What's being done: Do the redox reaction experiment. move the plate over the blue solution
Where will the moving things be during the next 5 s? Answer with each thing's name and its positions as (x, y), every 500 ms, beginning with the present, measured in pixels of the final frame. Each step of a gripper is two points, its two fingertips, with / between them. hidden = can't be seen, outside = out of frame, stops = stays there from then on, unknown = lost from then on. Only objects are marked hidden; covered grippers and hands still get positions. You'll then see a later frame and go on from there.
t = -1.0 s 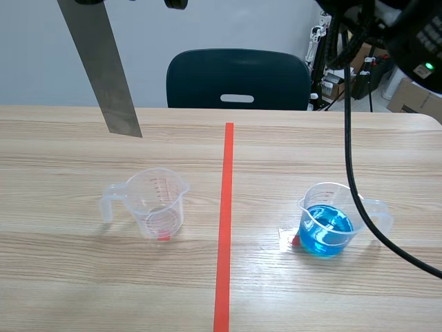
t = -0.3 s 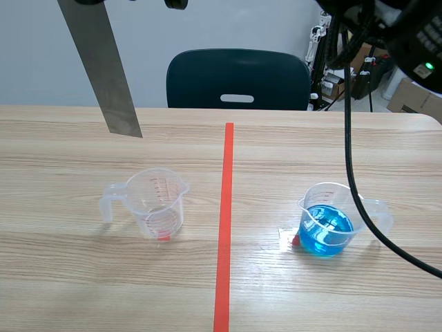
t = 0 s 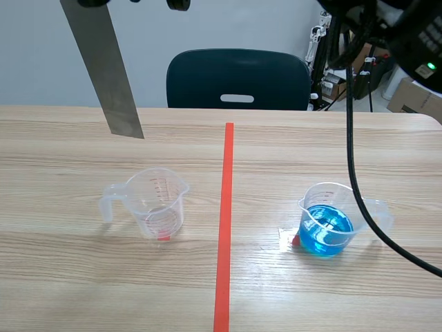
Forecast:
metal plate with red ribbon: (103, 62) (135, 70) (166, 78) (209, 86) (264, 107) (320, 98) (356, 93) (354, 105) (368, 97) (381, 93) (388, 93)
robot's left gripper: outside outside outside outside outside outside/(18, 279) (16, 180)/(63, 243) (101, 157)/(148, 213) (176, 165)/(187, 176) (220, 168)/(220, 168) (278, 166)/(278, 166)

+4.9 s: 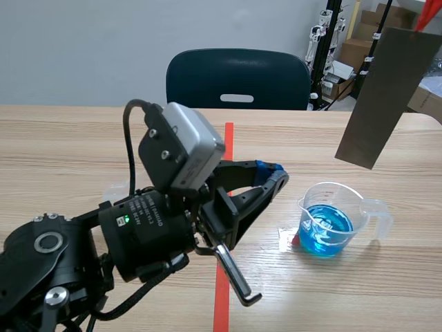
metal plate with red ribbon: (386, 95) (401, 77) (401, 71) (396, 76) (395, 80) (396, 82) (396, 82) (396, 82) (396, 79) stops
robot's left gripper: (274, 168)/(274, 168) (278, 155)/(278, 155) (289, 133)/(289, 133) (302, 139)/(302, 139) (305, 140)/(305, 140) (308, 135)/(308, 135) stops

